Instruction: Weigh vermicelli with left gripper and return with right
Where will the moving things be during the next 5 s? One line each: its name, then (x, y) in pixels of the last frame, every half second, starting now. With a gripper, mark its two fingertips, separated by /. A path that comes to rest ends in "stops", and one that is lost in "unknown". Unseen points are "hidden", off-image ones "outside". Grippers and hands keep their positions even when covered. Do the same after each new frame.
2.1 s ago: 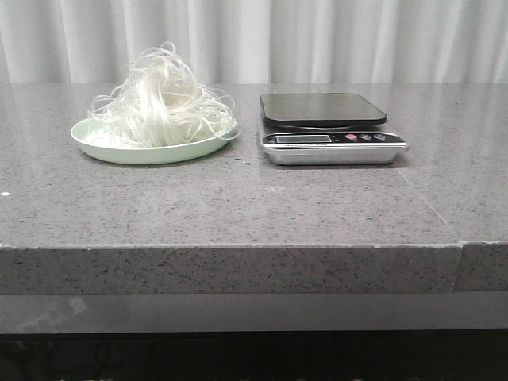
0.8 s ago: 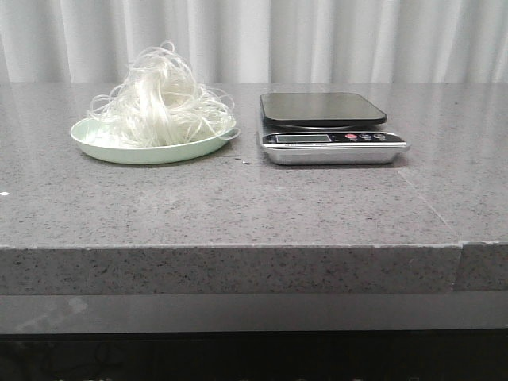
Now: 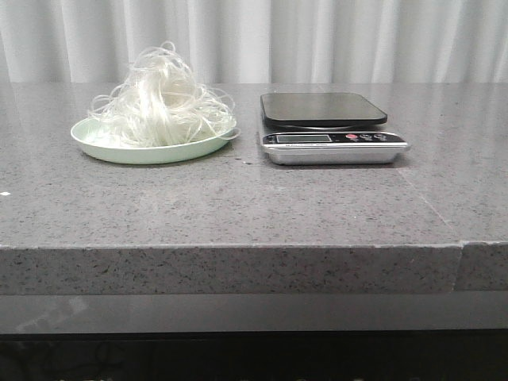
white vermicelli bundle: (162, 107) (162, 107) (162, 107) (162, 107) (162, 108) (162, 108) (182, 61) (249, 1) (302, 40) (327, 77) (328, 75)
left gripper: outside outside outside (42, 39)/(105, 44) (87, 72)/(144, 78) (131, 94)/(164, 101) outside outside outside (288, 26)/(341, 31) outside

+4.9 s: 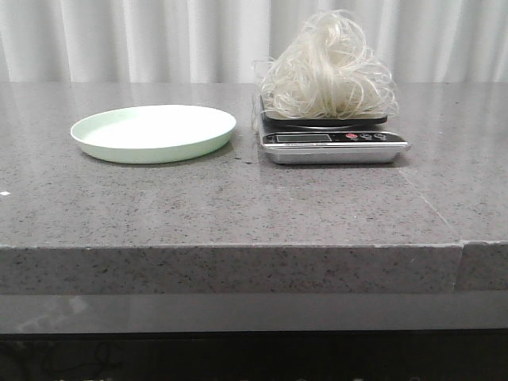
white vermicelli bundle: (328, 75) (328, 75) (328, 75) (328, 75) (327, 77) (327, 80) (327, 78) (304, 45) (191, 4) (173, 52) (158, 104)
right gripper: outside outside outside (489, 22)/(506, 17) (387, 40)/(420, 36) (303, 57)/(345, 55) (312, 58)/(332, 54) (314, 11)/(332, 8) outside outside outside

